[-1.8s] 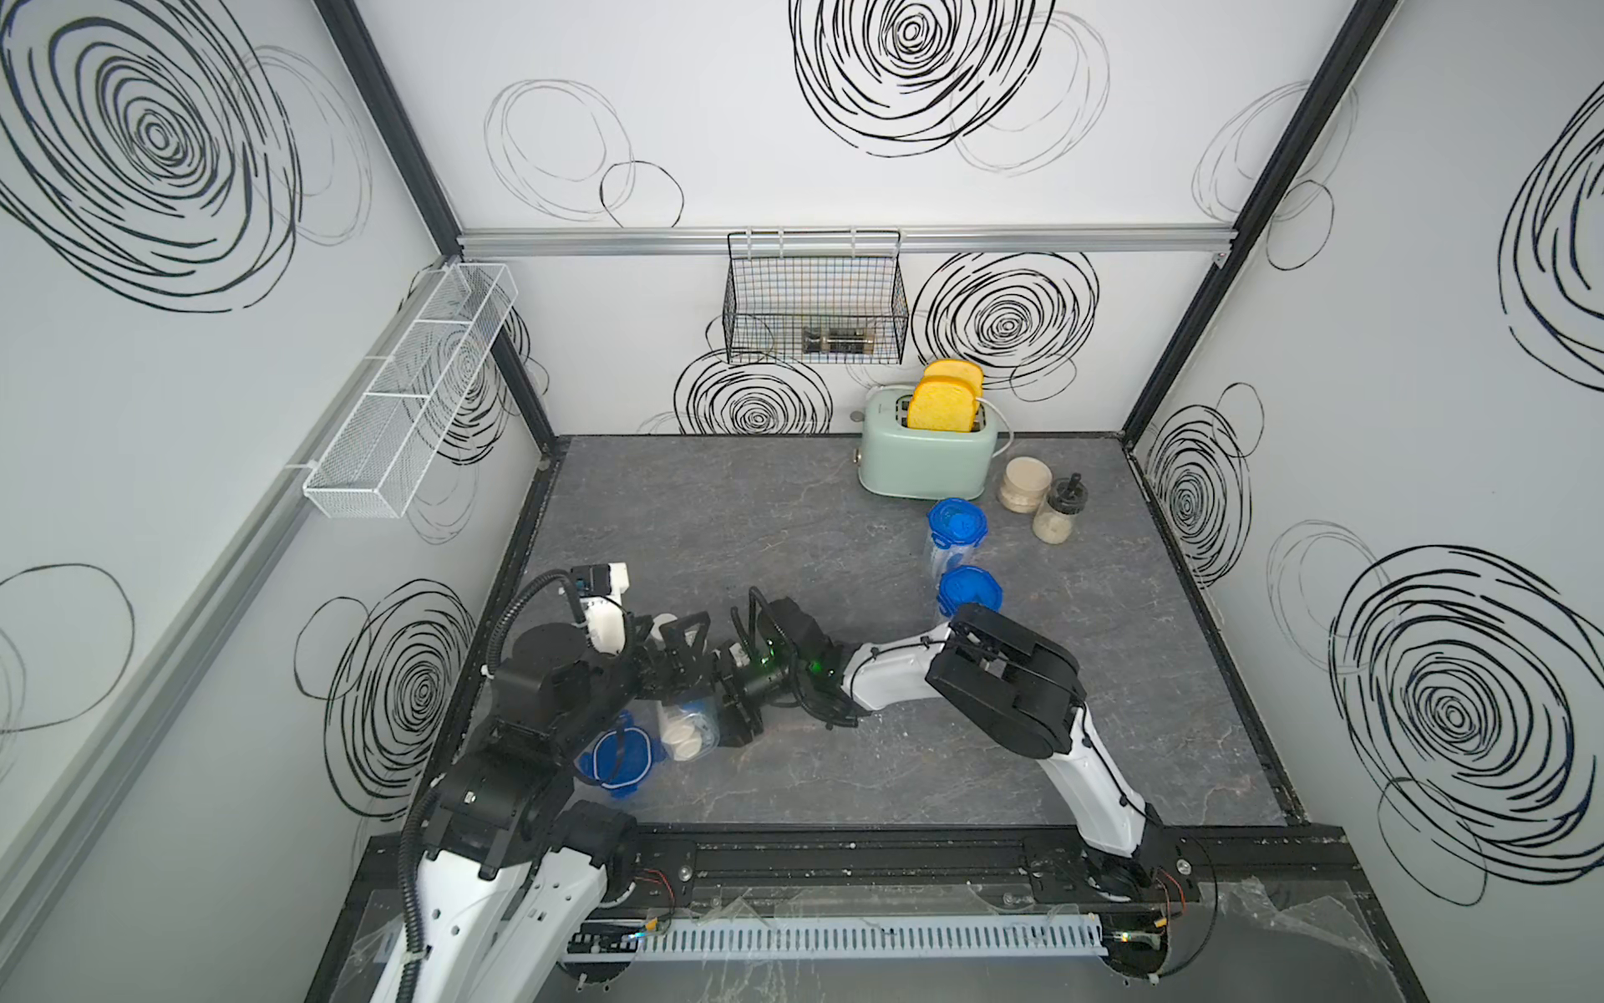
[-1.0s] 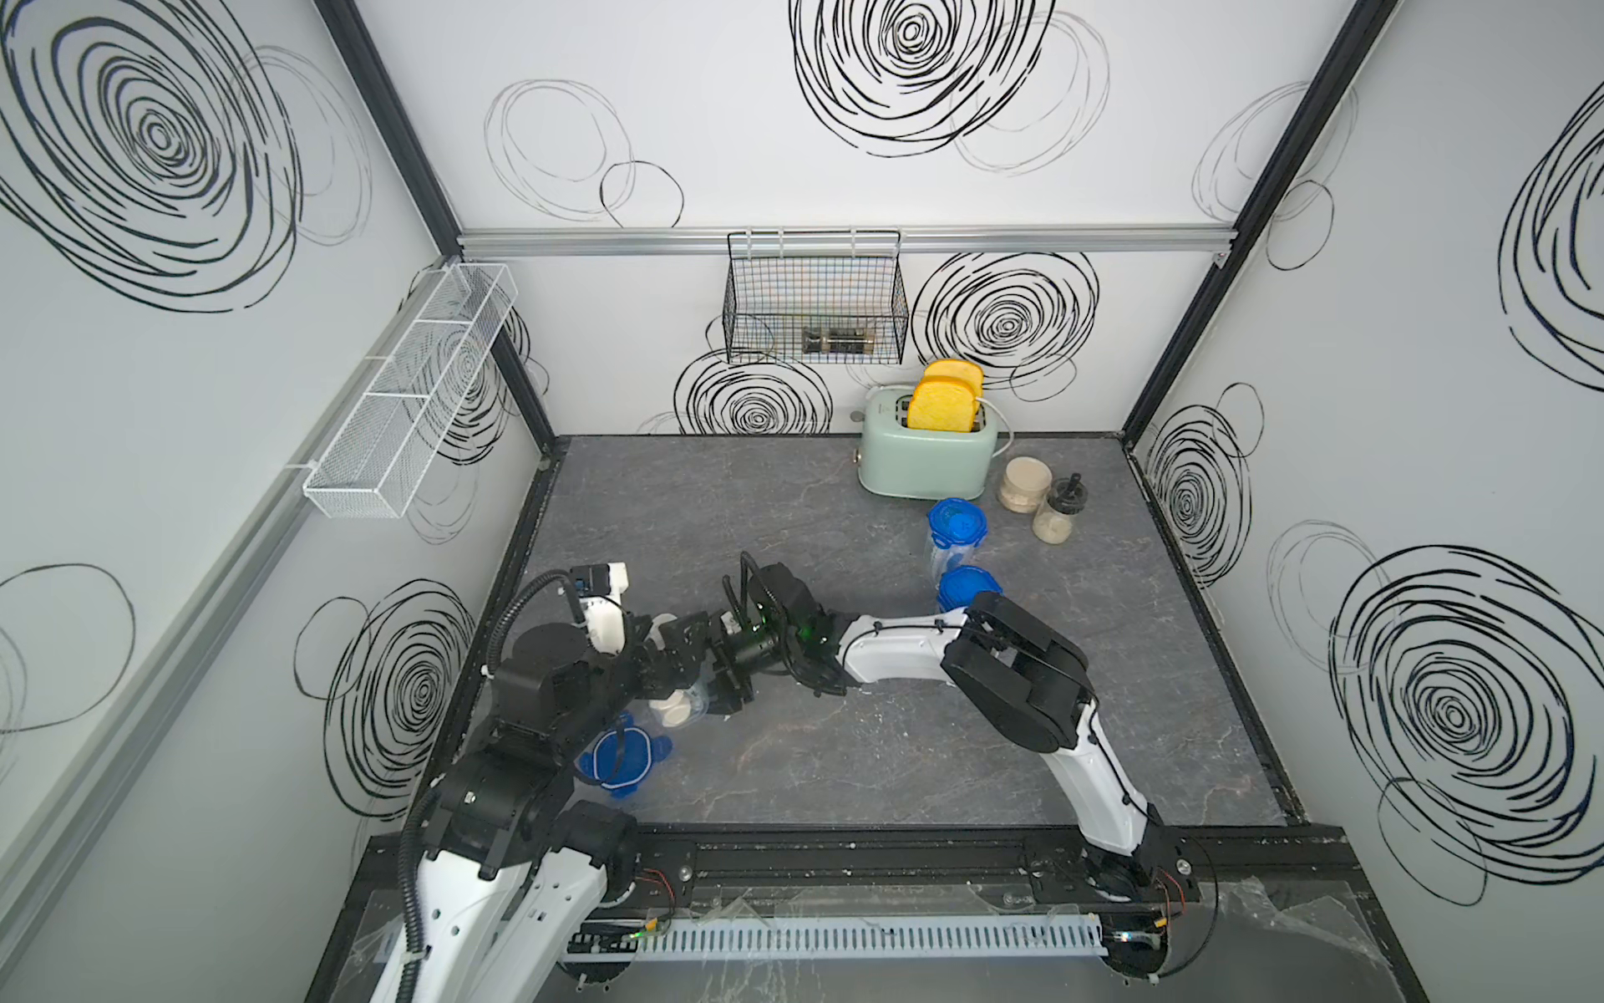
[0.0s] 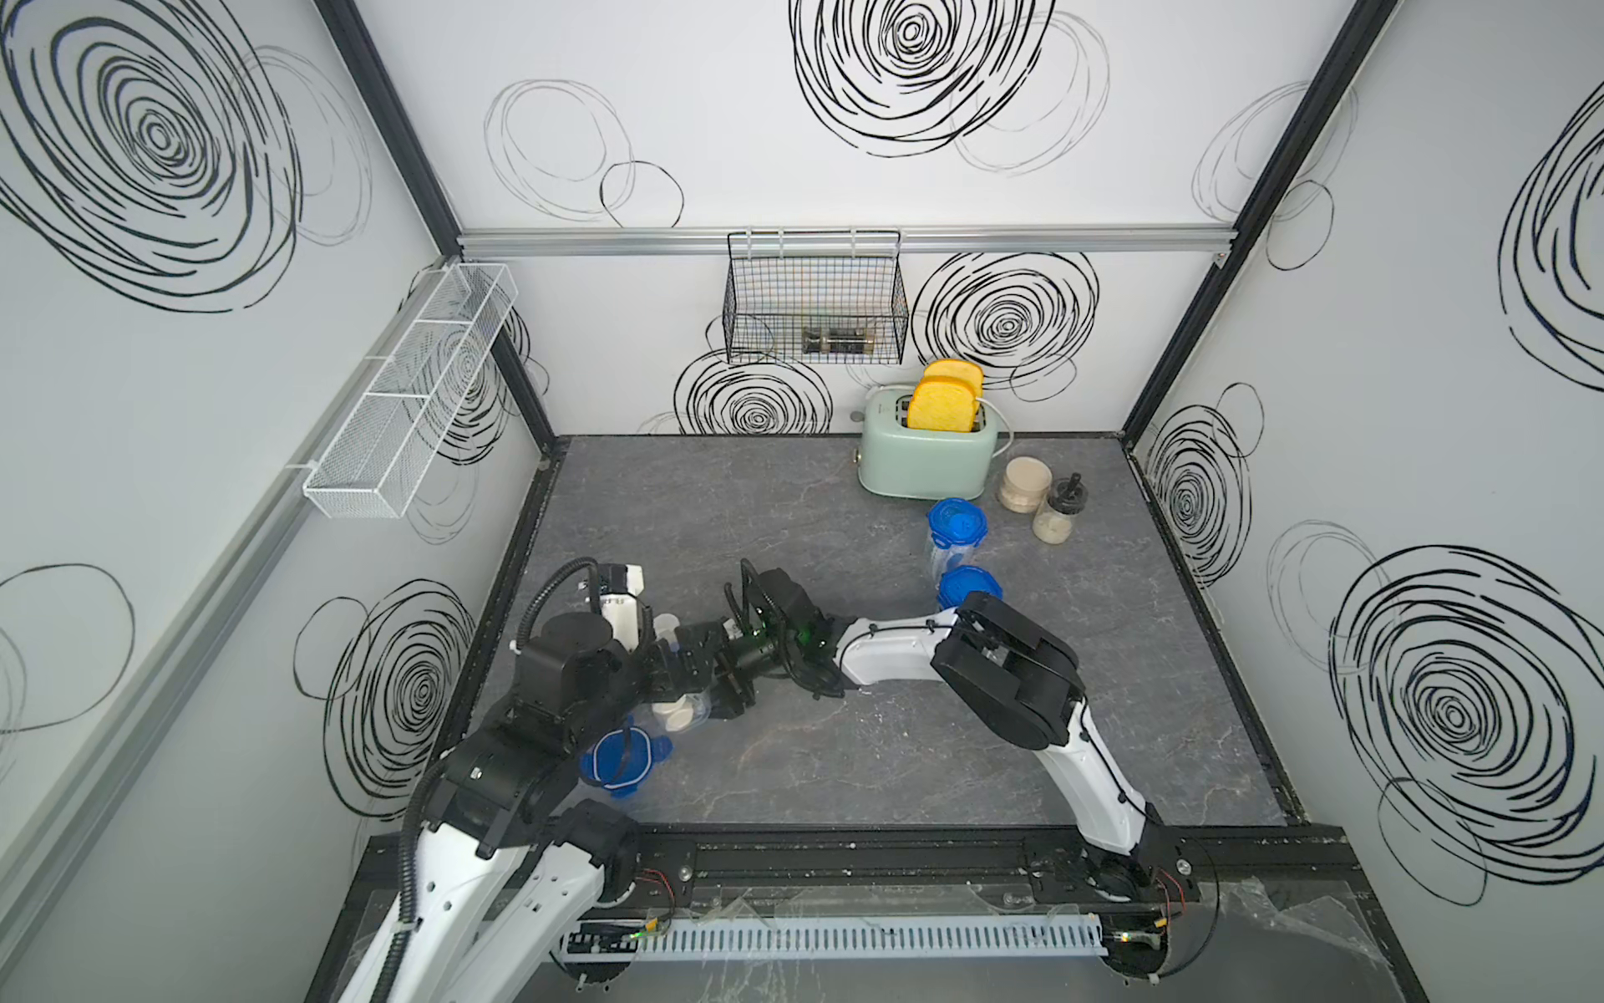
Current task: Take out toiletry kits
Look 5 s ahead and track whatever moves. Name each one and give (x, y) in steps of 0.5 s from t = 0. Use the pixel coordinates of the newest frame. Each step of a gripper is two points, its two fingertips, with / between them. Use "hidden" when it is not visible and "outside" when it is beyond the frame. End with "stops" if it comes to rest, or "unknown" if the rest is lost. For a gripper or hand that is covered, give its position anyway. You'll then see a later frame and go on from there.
toiletry kit of small bottles and toothbrush: (679, 707) hidden hidden hidden hidden hidden (672, 677) (667, 667) stops
left gripper: (722, 627)/(724, 672) (726, 648)/(725, 688) (730, 669)/(726, 703) (725, 678)/(720, 711) (715, 680)/(710, 714) (704, 682)/(699, 717) (694, 657)/(692, 697) (689, 644)/(689, 687) (689, 629)/(692, 672) (683, 658)/(684, 701) (677, 687)/(677, 730)
right gripper: (697, 677)/(719, 720) (696, 672)/(718, 718) (695, 667)/(717, 715) (695, 663)/(719, 714) (697, 662)/(723, 712) (699, 660)/(726, 710) (747, 659)/(779, 690) (764, 682)/(799, 700) (774, 682)/(810, 697) stops

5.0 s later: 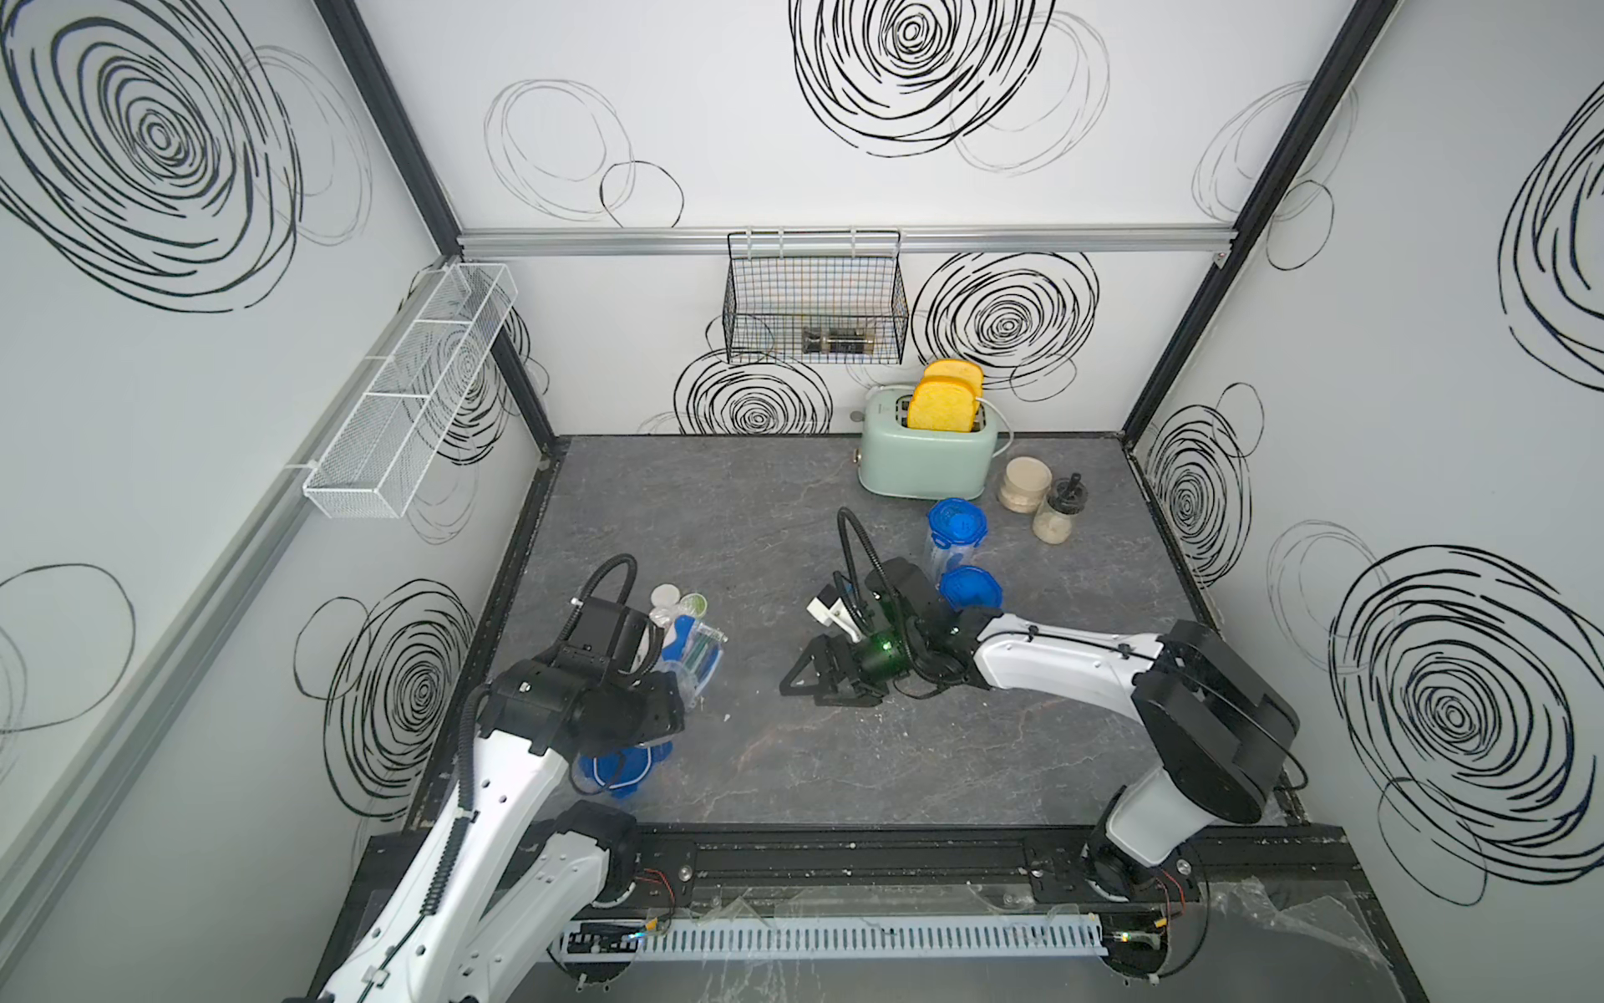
left gripper: (677, 687)/(677, 730) (673, 658)/(677, 705) (636, 584)/(643, 619) (623, 559)/(630, 589) (637, 566)/(639, 594) (655, 577)/(652, 604) (667, 578)/(663, 607) (667, 562)/(672, 601) (687, 570)/(688, 611) (712, 584)/(706, 626) (717, 587)/(709, 629)
right gripper: (779, 690)/(817, 702) (779, 690)/(817, 702) (785, 688)/(821, 700) (789, 689)/(824, 702) (792, 690)/(828, 702) (795, 691)/(832, 702) (806, 671)/(845, 686) (830, 617)/(870, 645) (878, 590)/(912, 619) (932, 568)/(958, 596) (937, 577)/(980, 609)

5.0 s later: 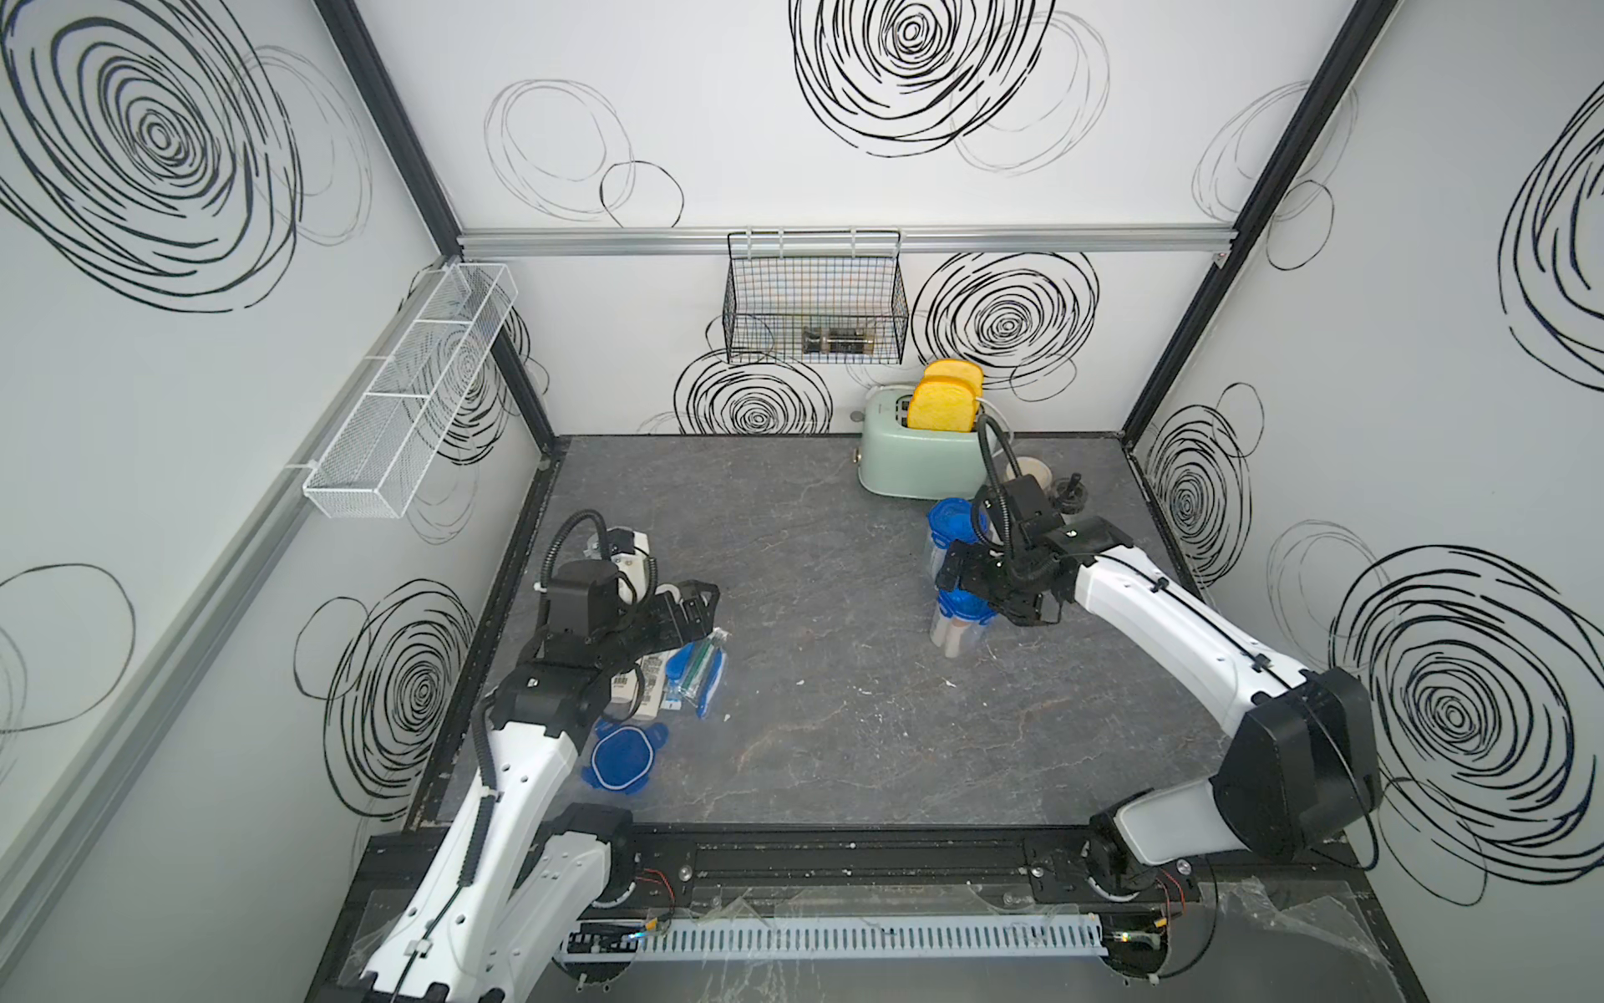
clear container with blue lid: (962, 609) (960, 612) (947, 614) (871, 626) (822, 631) (811, 629) stops
left gripper: (717, 587)/(709, 629) (719, 587)/(712, 629) (721, 587)/(714, 629) (720, 587)/(712, 629) (721, 587)/(714, 629) (723, 588)/(716, 631) (726, 591)/(718, 633) (727, 592)/(720, 635) (729, 593)/(722, 637) (731, 594)/(724, 639) (757, 596)/(738, 644)
right gripper: (937, 577)/(980, 609) (930, 589)/(985, 617) (921, 596)/(974, 621) (844, 611)/(900, 626) (790, 620)/(852, 627) (790, 616)/(835, 634) (801, 609)/(824, 642) (807, 607)/(813, 649) (807, 614)/(803, 654) (807, 621)/(793, 660) (818, 648)/(839, 677)

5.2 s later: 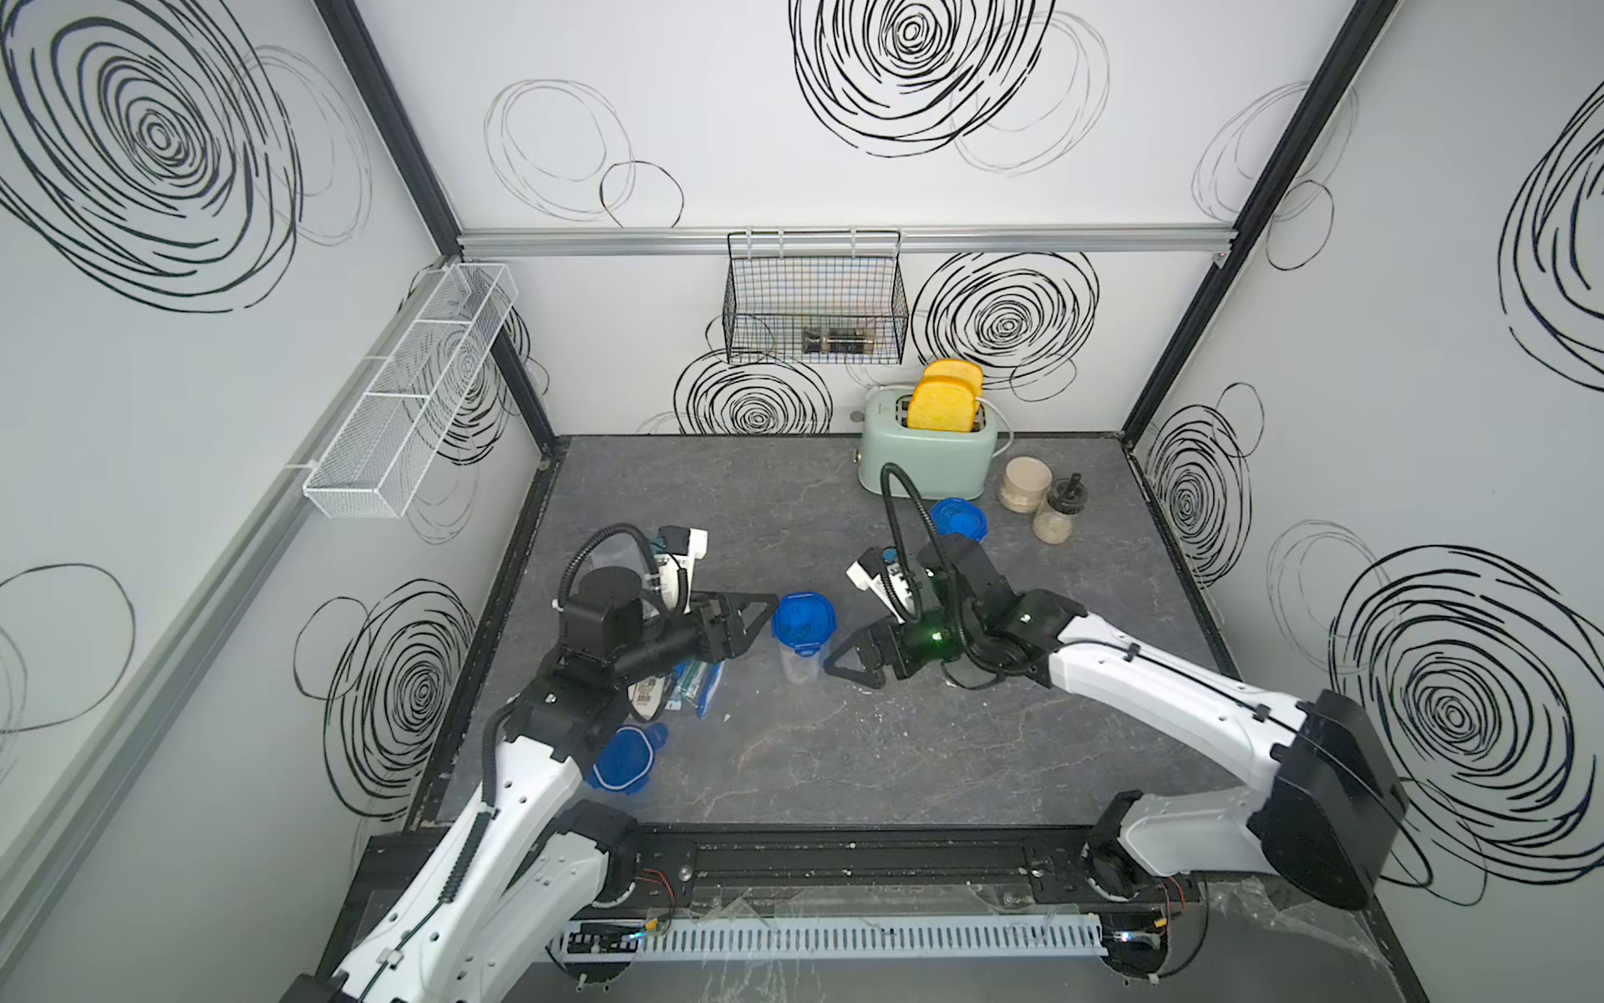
left gripper: (774, 597)/(747, 647) (825, 602)/(802, 629) (829, 593)/(806, 620) stops
right gripper: (825, 664)/(872, 687) (847, 667)/(897, 700) (833, 677)/(883, 707) (820, 683)/(870, 711) (811, 678)/(860, 705) (802, 673)/(851, 698) (795, 671)/(843, 697) (788, 675)/(838, 703) (783, 681)/(835, 711) (781, 687)/(835, 718) (784, 688)/(838, 726)

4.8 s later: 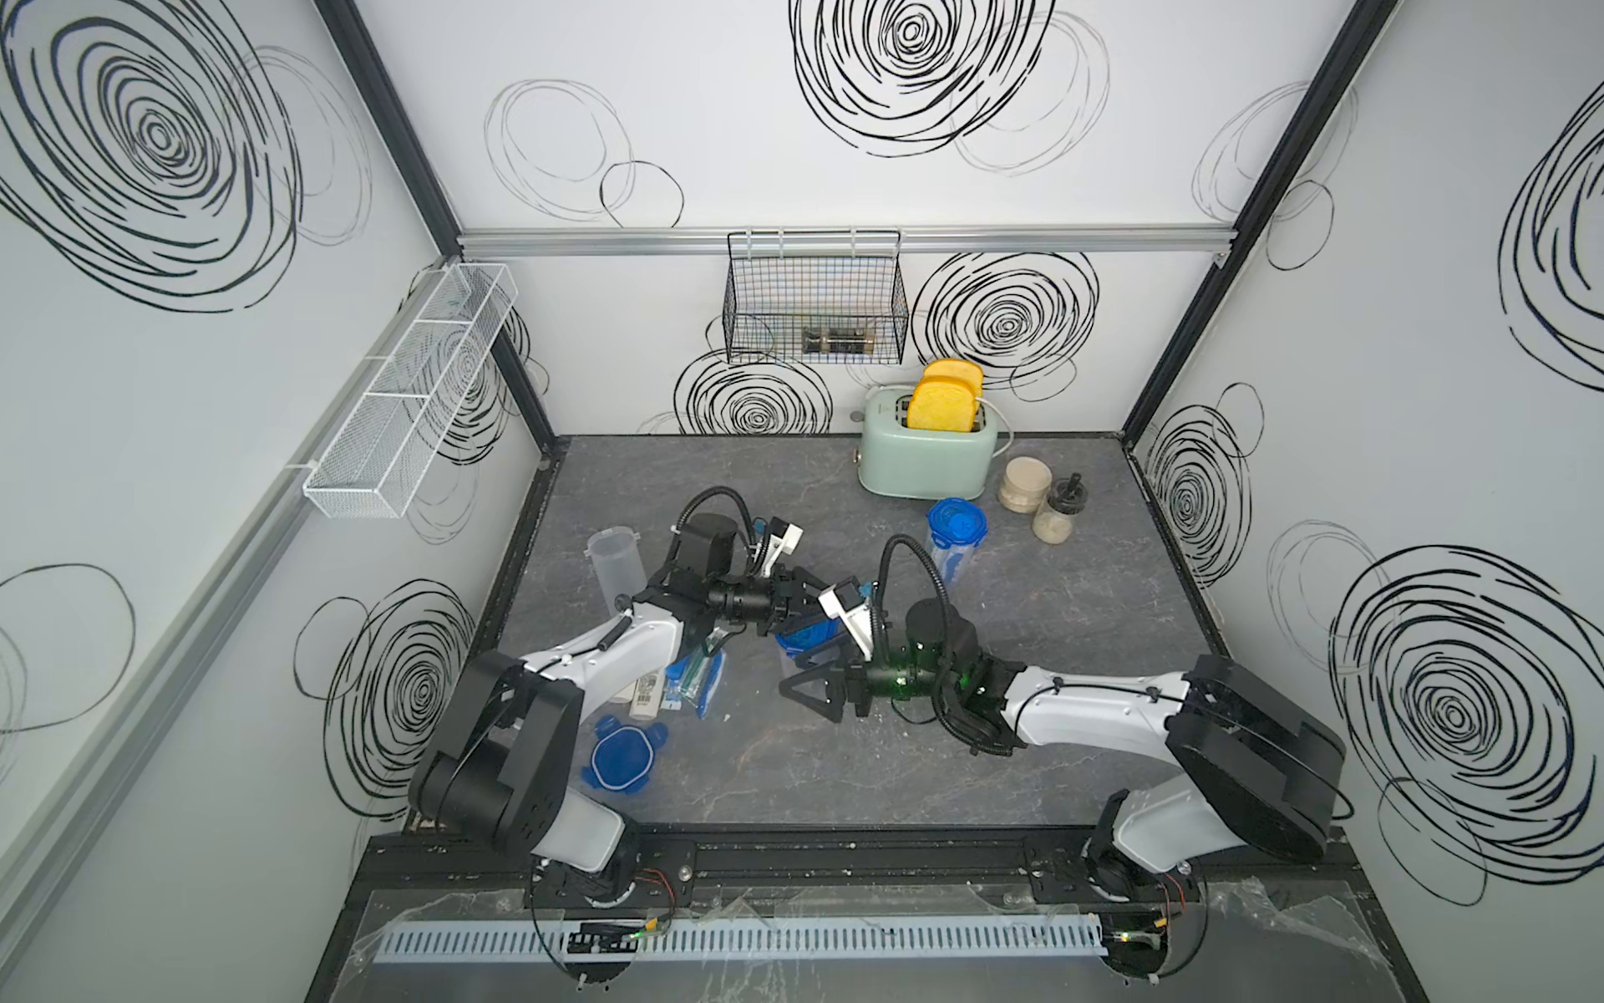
left gripper: (832, 589)/(815, 617) (843, 594)/(817, 619) (844, 594)/(817, 619) (844, 593)/(816, 619) (843, 592)/(815, 619) (842, 592)/(815, 619) (842, 593)/(816, 619) (842, 594)/(817, 619) (832, 579)/(804, 604) (801, 611)/(767, 633) (783, 636)/(757, 658)
right gripper: (779, 687)/(835, 720) (787, 690)/(838, 734) (779, 691)/(822, 738) (779, 684)/(822, 731) (779, 677)/(822, 723) (780, 671)/(819, 715) (782, 666)/(806, 707) (784, 661)/(792, 698) (810, 646)/(803, 686) (839, 602)/(825, 634) (837, 608)/(820, 636)

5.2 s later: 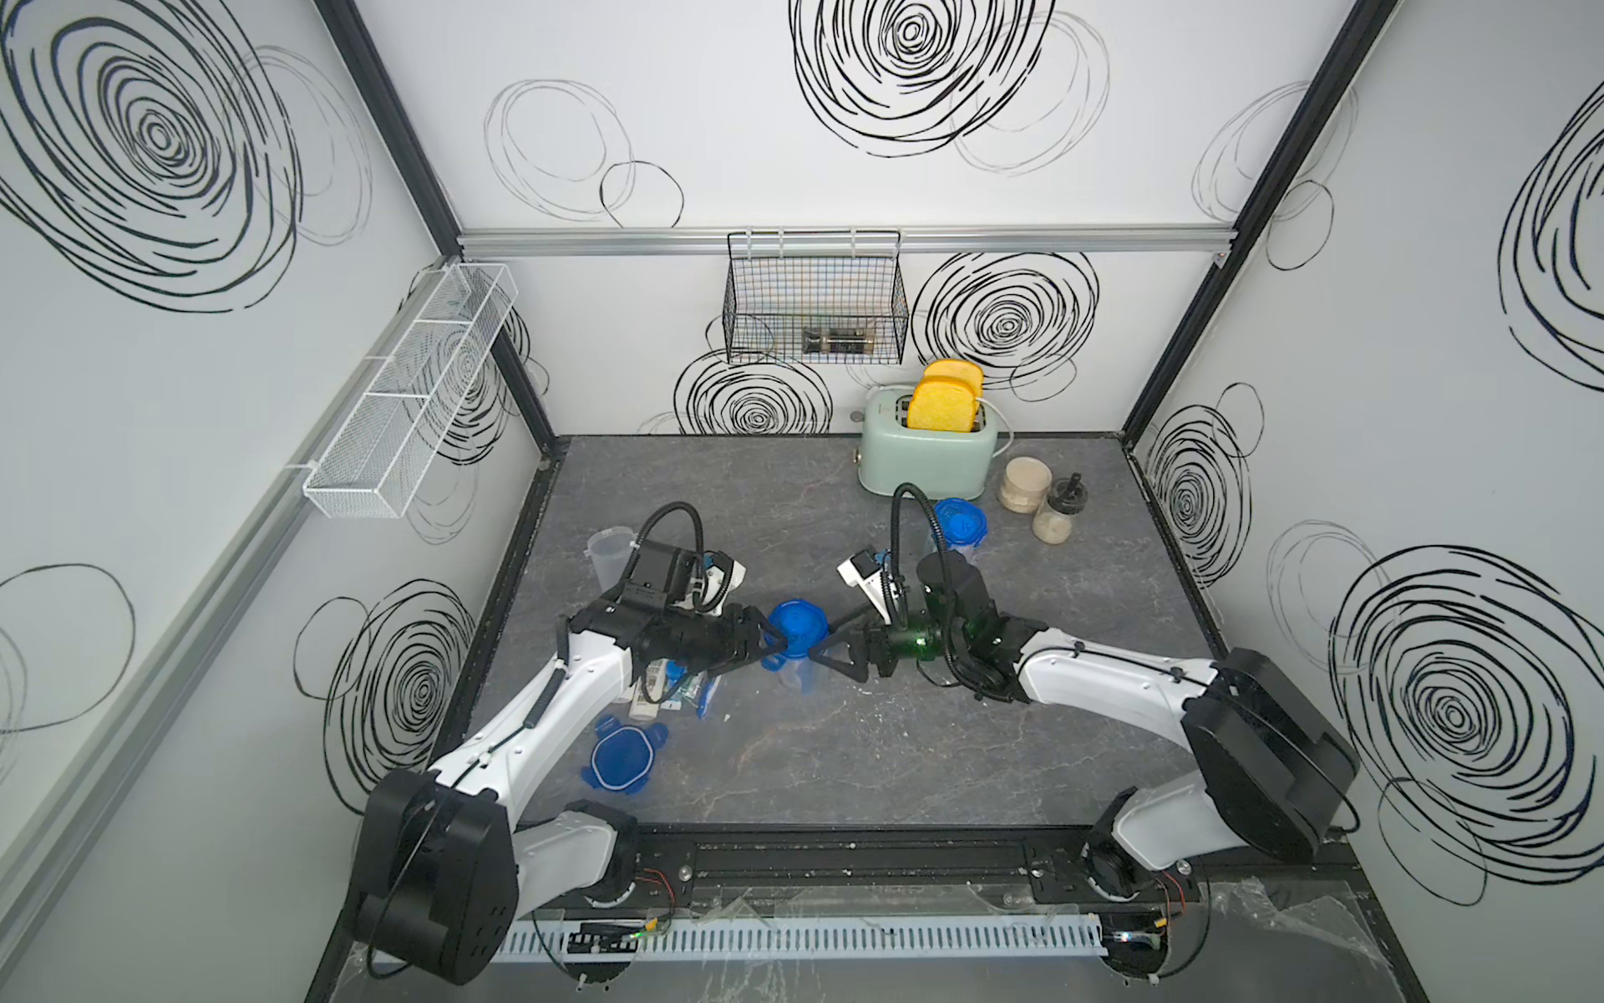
left gripper: (782, 634)/(762, 657) (788, 629)/(764, 651) (794, 624)/(767, 644) (769, 594)/(744, 622) (819, 609)/(794, 632) (827, 619)/(802, 639) stops
right gripper: (830, 627)/(812, 657) (823, 648)/(804, 678) (817, 670)/(797, 700) (822, 667)/(802, 700) (850, 672)/(827, 702) (852, 670)/(832, 697) (830, 675)/(812, 697) (815, 675)/(794, 695) (802, 677)/(782, 697) stops

